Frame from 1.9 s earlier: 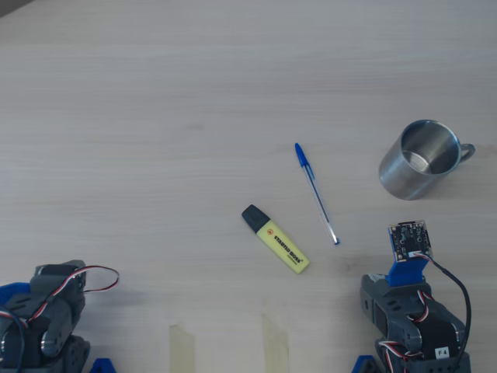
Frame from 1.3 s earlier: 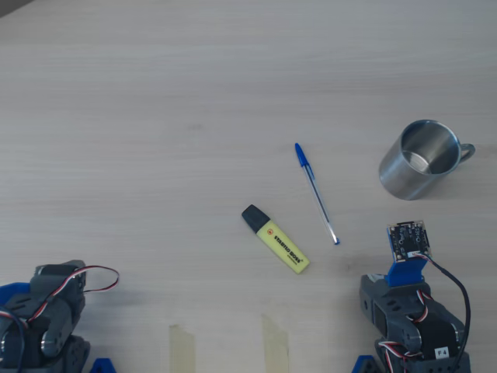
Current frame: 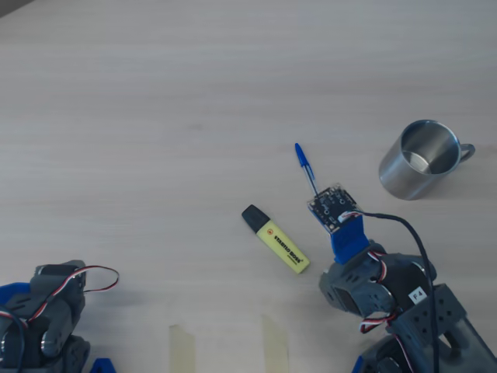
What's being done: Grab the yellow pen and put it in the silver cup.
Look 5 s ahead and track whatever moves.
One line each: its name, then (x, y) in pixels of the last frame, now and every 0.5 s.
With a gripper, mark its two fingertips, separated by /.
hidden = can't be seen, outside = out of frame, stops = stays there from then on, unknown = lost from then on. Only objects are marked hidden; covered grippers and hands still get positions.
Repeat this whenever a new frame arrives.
yellow highlighter pen: (276, 239) (276, 239) (276, 239) (276, 239) (276, 239) (276, 239) (275, 240) (274, 242) (257, 207) (240, 171) (256, 119)
gripper: (324, 266)/(323, 237) (280, 239)/(278, 211) (255, 240)/(251, 213) (262, 246)/(258, 220) (272, 250)/(268, 224) (266, 245)/(263, 219) (267, 243)/(265, 233) (267, 243)/(265, 233) (249, 216)/(249, 205) (231, 177)/(233, 166) (240, 125)/(246, 115)

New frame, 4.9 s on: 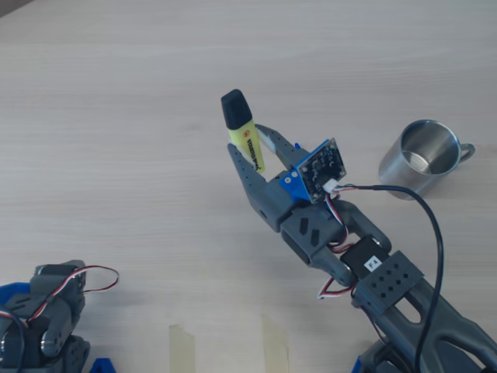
yellow highlighter pen: (244, 131) (304, 72) (363, 67) (422, 62) (461, 63) (461, 72) (444, 81) (431, 90) (426, 97) (422, 108) (419, 120)
gripper: (234, 137)/(239, 126) (292, 78)/(302, 70) (363, 51)/(375, 45) (415, 58)/(428, 54) (450, 58)/(464, 54) (449, 67)/(462, 64) (428, 81)/(439, 76) (417, 89)/(427, 83) (415, 93)/(425, 87) (411, 113)/(420, 107) (410, 115)/(419, 109)

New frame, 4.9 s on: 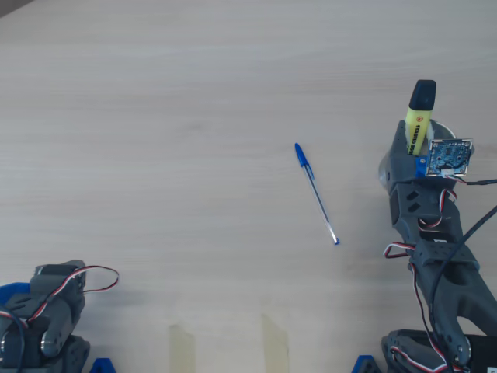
yellow highlighter pen: (419, 119) (418, 124) (418, 129) (424, 139) (428, 145) stops
gripper: (410, 115)/(419, 109) (408, 124)/(416, 118) (408, 124)/(416, 118) (409, 121)/(427, 107) (408, 121)/(437, 100) (406, 119)/(435, 98) (391, 138)/(419, 116) (363, 175)/(388, 151) (363, 197)/(384, 171) (355, 251)/(368, 219) (363, 268)/(373, 246)

